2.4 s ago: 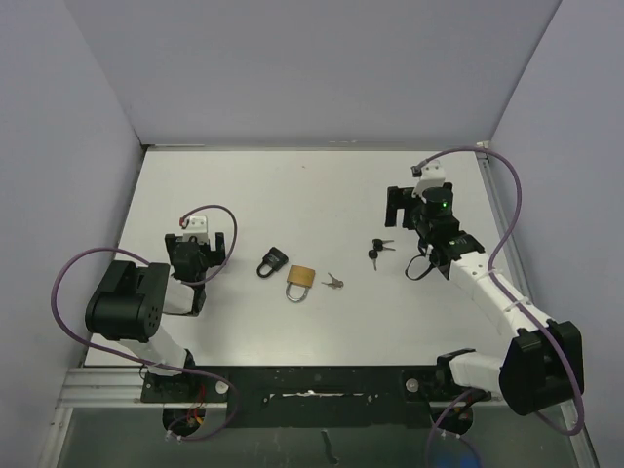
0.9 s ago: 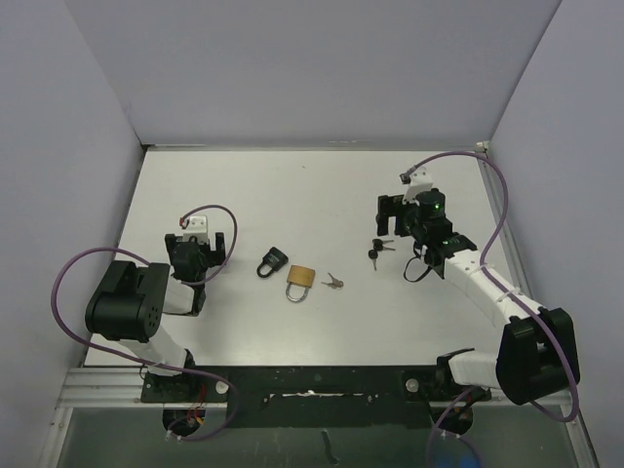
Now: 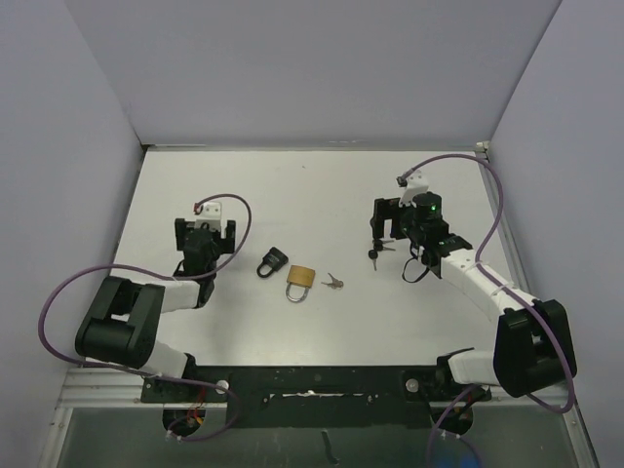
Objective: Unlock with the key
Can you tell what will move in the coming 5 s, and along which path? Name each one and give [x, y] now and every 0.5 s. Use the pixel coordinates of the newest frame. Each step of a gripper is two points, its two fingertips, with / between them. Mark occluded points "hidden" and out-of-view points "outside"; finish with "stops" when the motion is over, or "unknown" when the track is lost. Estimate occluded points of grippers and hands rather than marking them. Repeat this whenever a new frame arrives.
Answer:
black-headed keys: [379, 251] [379, 251] [379, 251] [379, 251] [379, 251] [379, 251] [379, 251] [375, 236] [369, 222] [363, 223] [355, 226]
robot's left gripper: [190, 230]/[225, 231] [220, 221]/[253, 222] [244, 243]/[274, 246] [247, 247]/[278, 250] [246, 248]/[278, 252] [246, 248]/[277, 251] [246, 248]/[277, 251] [248, 247]/[279, 251] [286, 242]/[312, 255] [323, 241]/[339, 255] [343, 235]/[355, 248]
robot's right gripper: [372, 221]/[405, 216] [372, 224]/[404, 218] [364, 238]/[395, 232] [369, 245]/[391, 241] [360, 251]/[379, 247] [364, 246]/[378, 244] [368, 247]/[378, 245] [372, 244]/[373, 244] [369, 215]/[371, 215] [362, 215]/[364, 216] [355, 218]/[356, 218]

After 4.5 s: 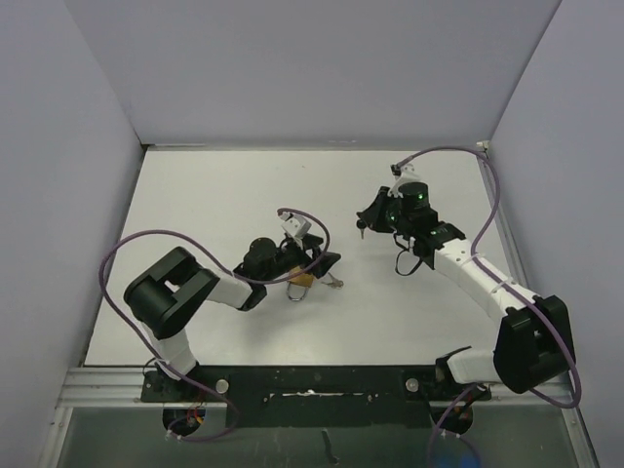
black-headed keys: [363, 223] [355, 226] [352, 227] [352, 226] [351, 230] [352, 232] [352, 232] [352, 232] [351, 235] [349, 244] [338, 245]
robot's left gripper: [324, 241]/[340, 255] [343, 235]/[355, 248] [354, 234]/[360, 242] [354, 240]/[356, 243] [350, 246]/[350, 247] [349, 240]/[351, 243] [350, 238]/[355, 245] [354, 236]/[360, 243] [356, 236]/[359, 240] [355, 245]/[356, 246] [340, 254]/[341, 255]
robot's right gripper: [362, 215]/[364, 215] [354, 218]/[356, 218] [349, 221]/[351, 221] [352, 218]/[354, 218] [353, 223]/[355, 223] [354, 225]/[355, 225] [353, 225]/[355, 225] [352, 223]/[354, 224] [351, 224]/[353, 224] [350, 225]/[360, 226] [363, 215]/[385, 215]

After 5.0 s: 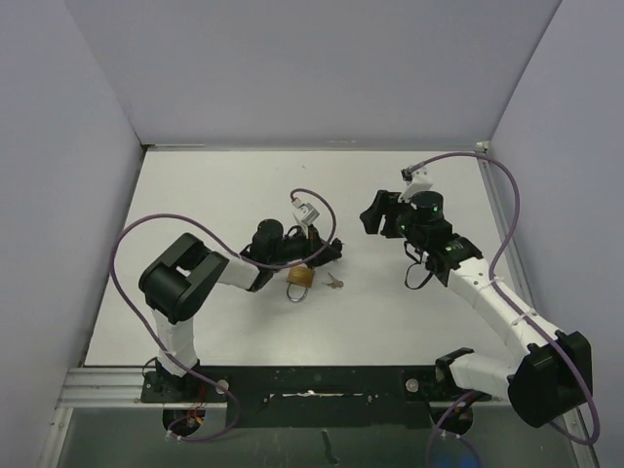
black-headed keys: [337, 245] [346, 247] [350, 243] [350, 242] [350, 242] [349, 241] [349, 240] [349, 240] [349, 239] [350, 238] [355, 235]
robot's left gripper: [341, 254]/[341, 255] [347, 254]/[347, 255] [351, 249]/[351, 250] [351, 250]/[352, 251] [352, 249]/[352, 250] [351, 246]/[352, 249] [350, 249]/[351, 251] [350, 247]/[350, 248] [350, 245]/[351, 246] [350, 245]/[350, 246] [333, 244]/[343, 257]
robot's right gripper: [363, 215]/[385, 215] [357, 225]/[372, 220] [350, 231]/[360, 224] [348, 234]/[355, 228] [346, 233]/[349, 230] [346, 230]/[348, 229] [348, 232]/[350, 231] [348, 230]/[350, 228] [346, 230]/[349, 228] [346, 229]/[347, 229] [354, 226]/[356, 225]

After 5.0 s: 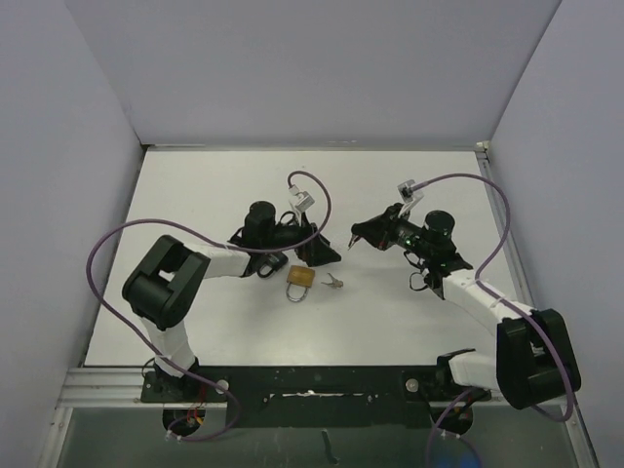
black padlock: [272, 261] [272, 261] [272, 261] [272, 261] [272, 261] [272, 261] [272, 261] [290, 252] [313, 246] [326, 261] [328, 259]
black-headed keys: [355, 235] [365, 243] [365, 236] [365, 236] [365, 236] [365, 236] [364, 235] [360, 233] [357, 229] [363, 222] [365, 227]
robot's left gripper: [330, 244]/[341, 257] [292, 235]/[314, 246] [271, 240]/[299, 247] [258, 251]/[288, 257] [257, 257]/[286, 264] [261, 257]/[285, 264] [267, 258]/[282, 262] [281, 243]/[295, 250] [314, 245]/[325, 259] [326, 253]/[334, 270] [330, 251]/[336, 270]
robot's right gripper: [355, 226]/[356, 225] [366, 233]/[367, 233] [367, 225]/[369, 225] [367, 226]/[369, 226] [367, 227]/[369, 226] [367, 227]/[368, 226] [366, 226]/[368, 225] [362, 223]/[364, 222] [357, 220]/[359, 219] [364, 215]/[366, 214] [364, 223]/[367, 222]

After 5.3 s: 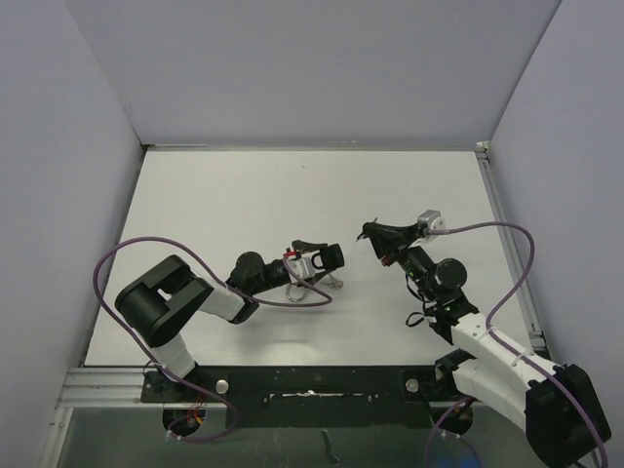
black padlock: [329, 258] [329, 254] [328, 249] [326, 246] [324, 248] [324, 248] [328, 248] [329, 246] [330, 245] [331, 243] [330, 239]
black-headed keys: [367, 230] [359, 233] [354, 234] [351, 233] [355, 233] [355, 235] [352, 233] [350, 232] [351, 232] [351, 231] [350, 226]
robot's left gripper: [329, 248]/[335, 266] [330, 243]/[336, 261] [327, 238]/[335, 256] [326, 236]/[334, 254] [320, 236]/[329, 254] [325, 238]/[333, 255] [327, 239]/[335, 257] [329, 236]/[337, 254] [330, 237]/[338, 255] [330, 234]/[339, 251] [328, 230]/[338, 247]
robot's right gripper: [367, 224]/[369, 223] [360, 227]/[362, 225] [350, 231]/[352, 229] [350, 228]/[352, 226] [359, 223]/[361, 221] [353, 231]/[355, 229] [351, 229]/[353, 227] [348, 230]/[350, 228] [349, 229]/[351, 227] [351, 227]/[353, 226] [351, 224]/[353, 223]

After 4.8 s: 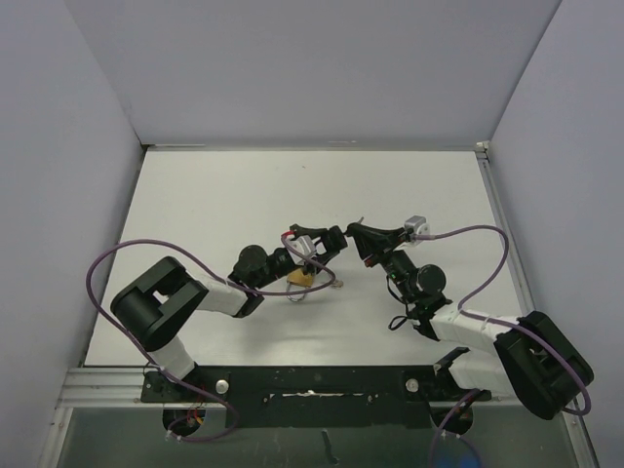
black padlock: [331, 241] [328, 236] [326, 232] [326, 230] [326, 228] [325, 225] [321, 222] [320, 221] [319, 222] stops
black-headed keys: [352, 229] [347, 221] [345, 219] [345, 218] [342, 215] [339, 213] [335, 210] [335, 208] [334, 209] [333, 210] [331, 214]
robot's left gripper: [329, 232]/[339, 248] [325, 228]/[336, 244] [323, 222]/[334, 239] [324, 221]/[335, 237] [322, 218]/[334, 233] [320, 217]/[332, 231] [315, 214]/[327, 228] [318, 204]/[330, 218] [318, 207]/[330, 220] [312, 215]/[325, 227] [311, 219]/[323, 231]
robot's right gripper: [351, 226]/[354, 224] [346, 218]/[348, 217] [344, 216]/[346, 215] [344, 215]/[346, 214] [341, 212]/[343, 211] [338, 210]/[340, 209] [333, 207]/[335, 207] [336, 198]/[338, 198] [336, 200]/[338, 200] [330, 208]/[332, 208] [328, 212]/[330, 212]

